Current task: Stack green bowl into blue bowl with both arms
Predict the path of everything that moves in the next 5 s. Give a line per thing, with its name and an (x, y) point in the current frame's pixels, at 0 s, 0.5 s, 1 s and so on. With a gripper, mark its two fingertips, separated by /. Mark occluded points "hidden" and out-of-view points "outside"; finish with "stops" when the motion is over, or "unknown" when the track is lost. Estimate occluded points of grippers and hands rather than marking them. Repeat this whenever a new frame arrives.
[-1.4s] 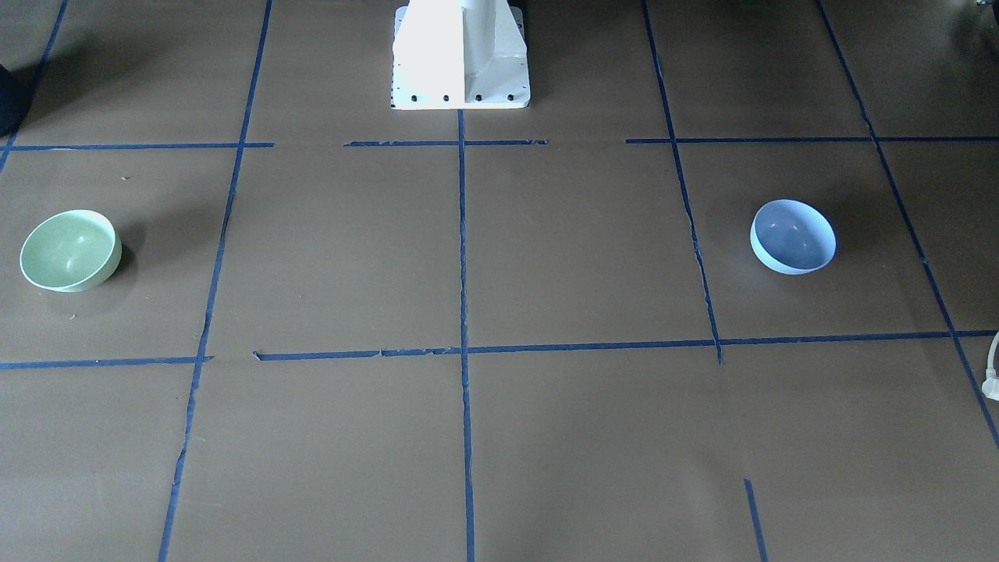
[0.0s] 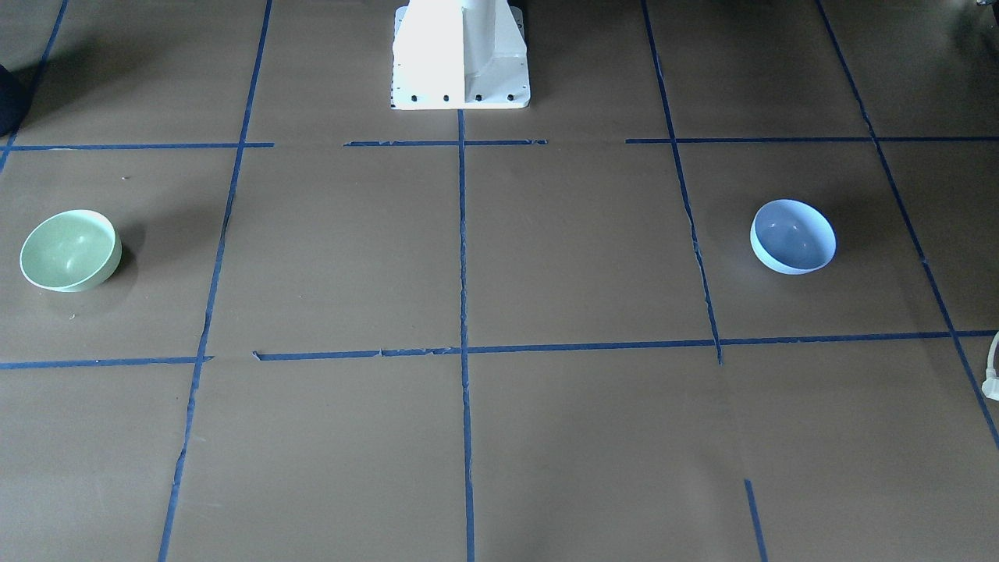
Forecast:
blue bowl: (793, 237) (793, 237) (793, 237) (793, 237) (793, 237) (782, 230) (769, 221) (665, 230) (546, 241) (484, 246) (469, 246)
robot's left gripper: outside outside (982, 195)/(939, 194) (873, 216)/(831, 220) (837, 226)/(797, 233) (819, 233)/(804, 236) (797, 222)/(795, 222) (712, 212)/(710, 213) (558, 223)/(555, 224) (518, 241)/(516, 242) (499, 234)/(497, 234)

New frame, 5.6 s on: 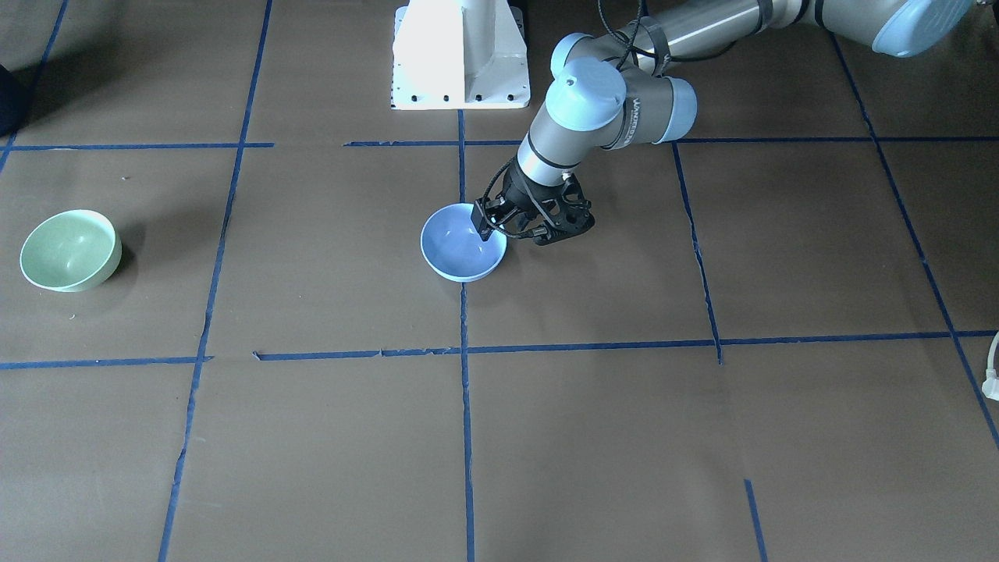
green bowl: (70, 251) (70, 251) (70, 251) (71, 251) (83, 250) (203, 240) (323, 229) (442, 219) (458, 214) (462, 219) (460, 229)
robot's left gripper: (517, 225)/(484, 234) (576, 202)/(526, 217) (647, 165)/(592, 177) (674, 159)/(618, 170) (678, 161)/(622, 172) (699, 166)/(644, 178) (790, 174)/(731, 180) (844, 178)/(783, 181) (874, 179)/(812, 180) (877, 182)/(815, 184) (877, 196)/(816, 197)
robot's right gripper: outside outside (42, 260)/outside (61, 261)/(21, 263) (58, 253)/(54, 253) (91, 248)/(90, 249) (266, 259)/(264, 260) (407, 229)/(405, 229) (431, 222)/(429, 223) (434, 224)/(431, 225) (437, 229)/(430, 231)

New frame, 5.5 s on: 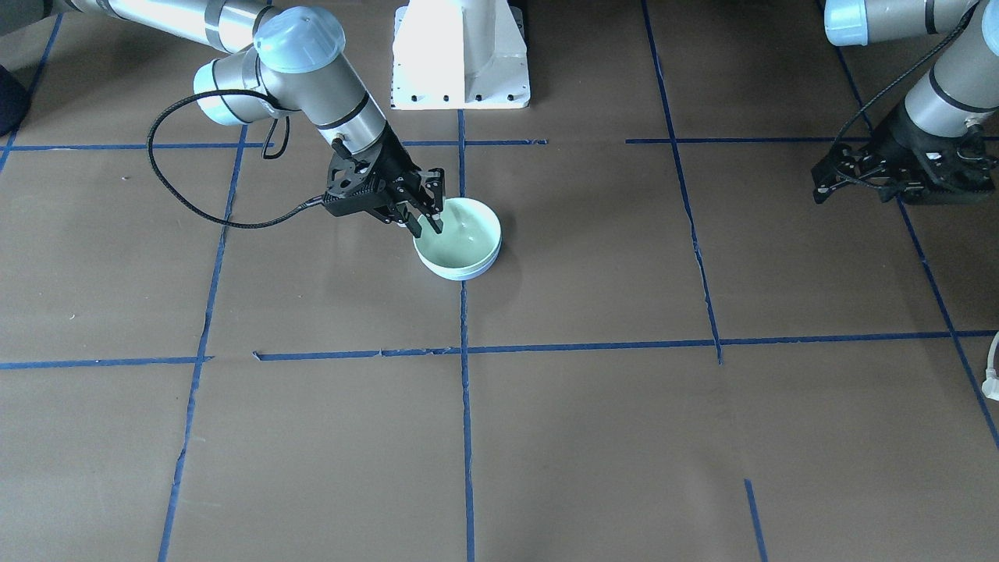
robot's left gripper: (878, 198)/(817, 199) (872, 206)/(811, 206) (914, 214)/(852, 219) outside/(942, 213) outside/(997, 198) outside outside stops
robot's right gripper: (445, 230)/(410, 237) (409, 244)/(355, 251) (283, 273)/(219, 284) (107, 276)/(38, 297) outside outside outside outside outside stops

